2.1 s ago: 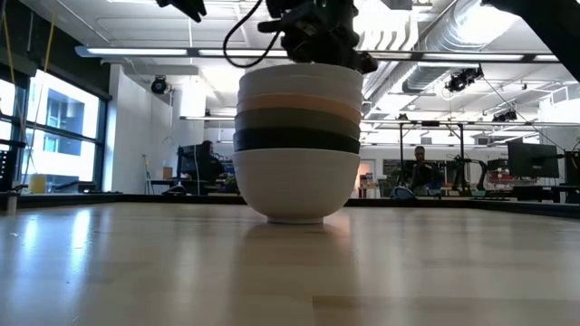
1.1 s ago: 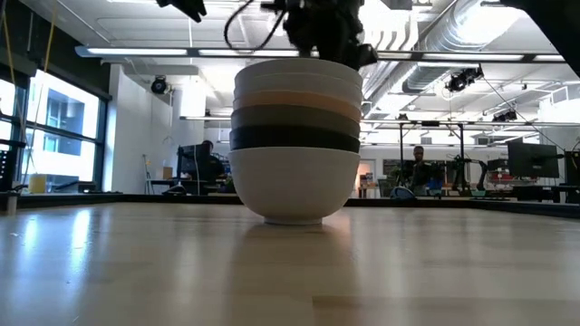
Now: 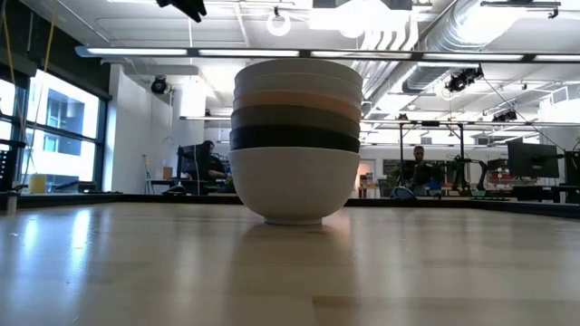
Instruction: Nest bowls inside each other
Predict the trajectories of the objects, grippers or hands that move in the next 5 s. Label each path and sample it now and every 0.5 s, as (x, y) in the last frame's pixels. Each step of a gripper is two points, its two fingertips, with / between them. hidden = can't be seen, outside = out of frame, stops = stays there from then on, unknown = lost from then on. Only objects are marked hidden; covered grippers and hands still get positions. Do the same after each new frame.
robot's left gripper: (200, 22)/(204, 16) (200, 22)/(205, 17) (213, 26)/(217, 20) (224, 7)/outside outside outside outside outside stops

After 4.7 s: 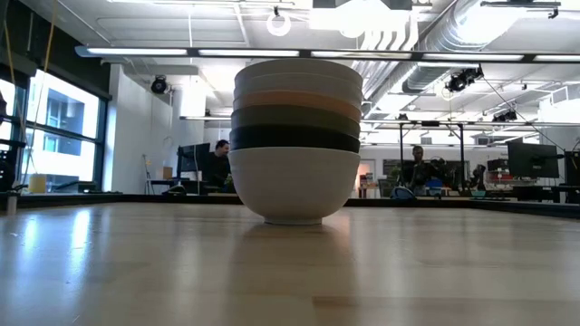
green bowl: hidden hidden (575, 53) (505, 29) (435, 13) (360, 23) (318, 40) (303, 46) (299, 51) (301, 61) (302, 71)
robot's left gripper: outside outside outside outside (209, 10)/(212, 6) (203, 17)/(206, 13) stops
robot's right gripper: outside outside outside (567, 22)/(567, 22) (468, 24)/(468, 24) (392, 40)/(392, 40) (358, 68)/(358, 68) (340, 73)/(340, 73) (342, 71)/(342, 71) (342, 88)/(342, 88) (349, 91)/(349, 91)

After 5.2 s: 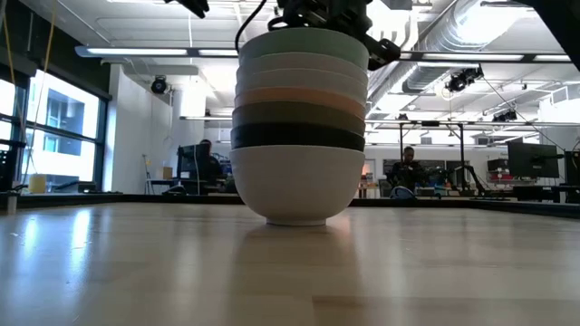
robot's left gripper: (203, 18)/(207, 12) (205, 16)/(208, 10) (205, 16)/(208, 10) (205, 16)/(209, 10) (220, 2)/outside outside outside outside outside outside outside
robot's right gripper: (348, 91)/(348, 91) (343, 94)/(345, 95) (329, 88)/(341, 95) (336, 79)/(349, 87) (343, 29)/(351, 43) outside outside outside outside outside outside

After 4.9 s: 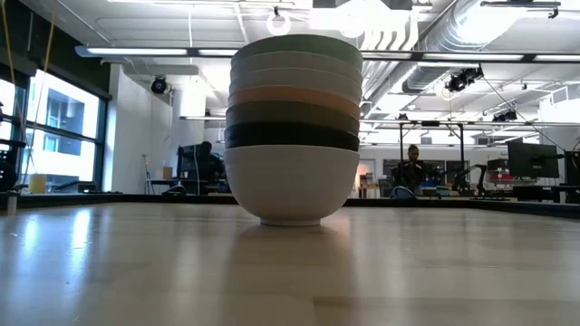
robot's left gripper: outside outside outside (157, 7)/outside (143, 29)/(136, 16) (151, 43)/(145, 30) (152, 60)/(142, 48) (151, 79)/(138, 68) (154, 84)/(144, 74) stops
robot's right gripper: outside outside outside outside (457, 2)/(450, 16) outside/(447, 8) outside/(454, 0) outside (456, 17)/(445, 31) (455, 57)/(443, 70) (461, 64)/(447, 77)

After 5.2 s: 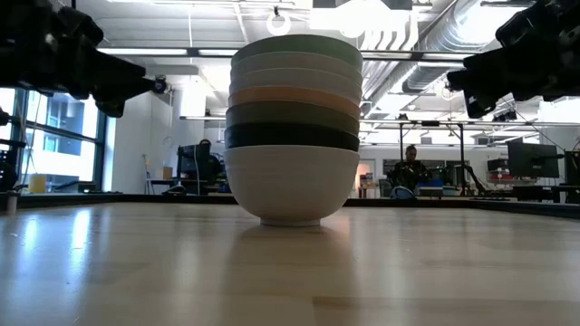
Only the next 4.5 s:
robot's right gripper: (461, 67)/(447, 78) (456, 71)/(444, 82) (457, 84)/(445, 93) (451, 88)/(441, 95) stops

